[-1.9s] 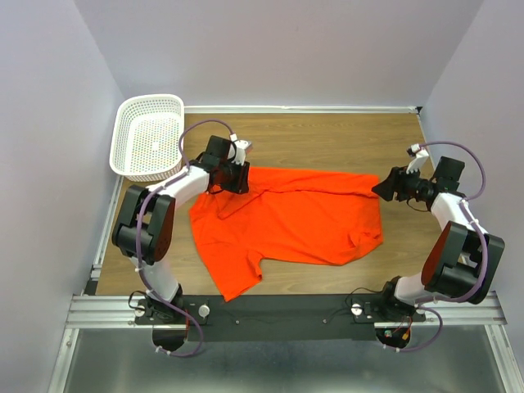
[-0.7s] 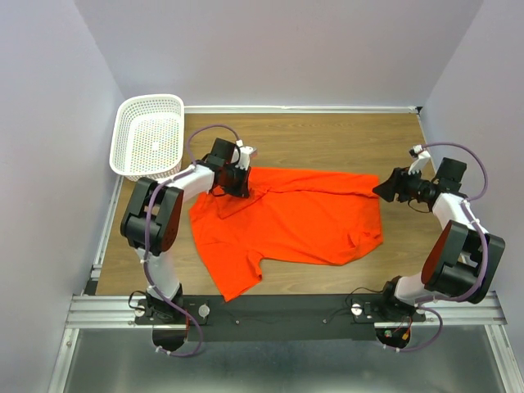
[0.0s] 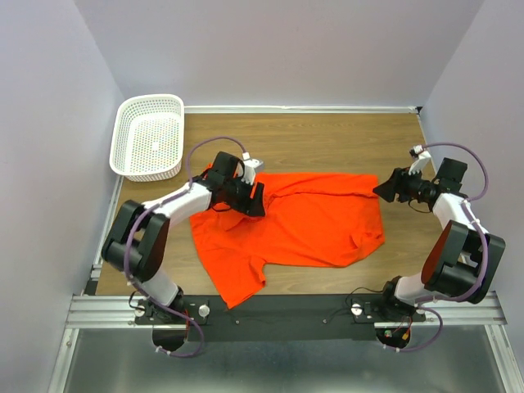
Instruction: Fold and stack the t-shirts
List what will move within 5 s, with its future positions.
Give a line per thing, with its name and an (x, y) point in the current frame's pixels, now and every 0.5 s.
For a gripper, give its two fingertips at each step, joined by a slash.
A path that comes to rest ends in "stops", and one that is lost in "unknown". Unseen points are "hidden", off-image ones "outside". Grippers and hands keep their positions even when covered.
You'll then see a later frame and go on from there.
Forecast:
orange t-shirt: (283, 228) (283, 228) (283, 228) (283, 228) (283, 228) (283, 228) (282, 227) (282, 224) (289, 207) (291, 196) (292, 196)
robot's left gripper: (252, 207)/(264, 212) (214, 172)/(227, 169) (204, 164)/(217, 158) (209, 169)/(216, 166) (213, 166)/(213, 166) (213, 164)/(213, 164) (210, 163)/(210, 163) (205, 162)/(205, 162) (209, 153)/(209, 153) (211, 139)/(214, 137) (186, 123)/(201, 118)
robot's right gripper: (374, 189)/(385, 186) (374, 184)/(385, 183) (374, 184)/(384, 184) (376, 180)/(386, 180) (376, 181)/(387, 181) (371, 176)/(379, 178) (371, 180)/(371, 180) (374, 178)/(374, 178) (381, 160)/(381, 160) (377, 142)/(384, 144) (375, 167)/(389, 163)

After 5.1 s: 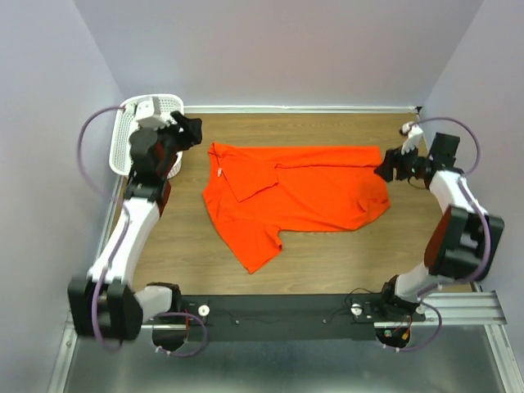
robot's left gripper: (181, 124)/(200, 119) (180, 157)/(204, 160) (184, 161)/(207, 165) stops
robot's right gripper: (374, 172)/(387, 165) (358, 213)/(368, 203) (359, 202)/(371, 196) (356, 204)/(367, 198) (368, 200)/(368, 200) (373, 211)/(382, 206) (363, 207)/(371, 202) (363, 203)/(372, 199) (365, 205)/(371, 202) (376, 198)/(376, 197) (376, 215)/(381, 213)

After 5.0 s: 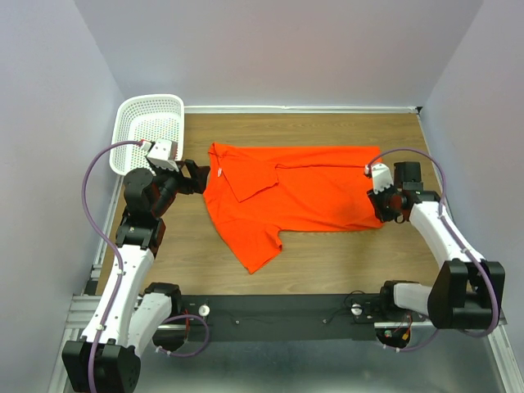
robot's left gripper: (186, 161)/(209, 166) (186, 161)/(208, 166) (188, 161)/(211, 167) (190, 161)/(213, 168) (191, 162)/(213, 168) (191, 161)/(213, 168) (191, 161)/(213, 168) (194, 161)/(216, 168) (241, 212)/(253, 213) (241, 266)/(254, 260) (245, 273)/(257, 268)
robot's right gripper: (377, 215)/(382, 212) (389, 221)/(401, 214) (386, 247)/(392, 235) (387, 237)/(391, 227) (387, 224)/(387, 224) (387, 218)/(391, 214) (384, 236)/(389, 228) (386, 229)/(387, 228) (384, 224)/(384, 224) (378, 221)/(378, 221) (377, 220)/(377, 220)

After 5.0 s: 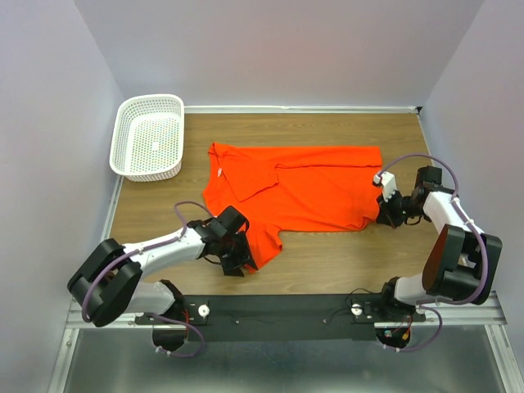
orange t-shirt: (292, 196) (292, 195) (293, 191) (295, 186) (297, 182) (296, 179) stops
robot's left gripper: (245, 274)/(256, 269) (255, 264)/(255, 264) (246, 232)/(246, 232) (233, 200)/(233, 200) (234, 182)/(234, 182) (230, 179)/(230, 179) (225, 180)/(225, 180) (220, 178)/(220, 178) (222, 180)/(222, 180) (223, 175)/(223, 175) (225, 171)/(225, 171)
robot's right gripper: (377, 220)/(377, 220) (378, 219)/(378, 219) (388, 206)/(388, 206) (387, 206)/(387, 206) (388, 198)/(388, 198) (385, 193)/(385, 193) (386, 187)/(386, 187) (390, 186)/(390, 186) (391, 187)/(391, 187) (390, 186)/(390, 186) (390, 182)/(390, 182)

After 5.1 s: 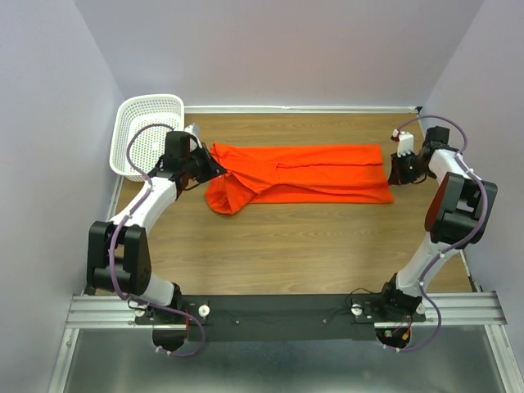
robot's left gripper: (225, 170)/(225, 170) (228, 167)/(228, 167) (230, 163)/(230, 163) (233, 155)/(233, 155) (238, 147)/(238, 147) (247, 150)/(247, 150) (249, 147)/(249, 147) (254, 146)/(254, 146) (258, 146)/(258, 146) stops
robot's right gripper: (389, 182)/(389, 182) (386, 168)/(393, 166) (374, 173)/(380, 170) (306, 203)/(308, 192) (276, 184)/(281, 172) (292, 182)/(300, 168) (291, 184)/(299, 171) (292, 185)/(300, 172) stops

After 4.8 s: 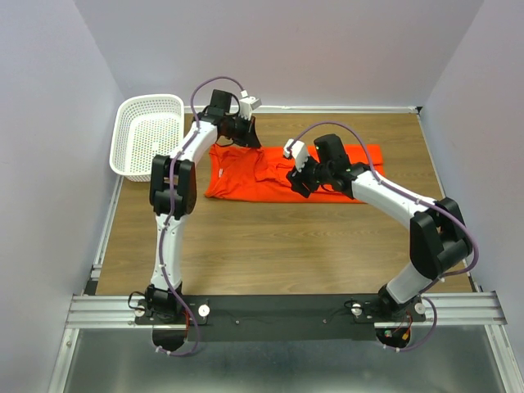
robot's left gripper: (260, 146)/(260, 146) (246, 136)/(258, 139) (177, 103)/(206, 107) (172, 157)/(199, 159) (170, 155)/(198, 157) (170, 155)/(198, 157) (170, 155)/(198, 157) (171, 155)/(199, 157) (209, 196)/(226, 193) (216, 199)/(230, 188) (223, 190)/(227, 185)
robot's right gripper: (291, 189)/(299, 175) (290, 191)/(297, 177) (263, 190)/(267, 176) (258, 184)/(262, 171) (259, 176)/(262, 170) (263, 171)/(263, 171) (286, 153)/(286, 153) (279, 159)/(291, 149) (312, 165)/(325, 153) (373, 183)/(389, 180) (385, 189)/(401, 189)

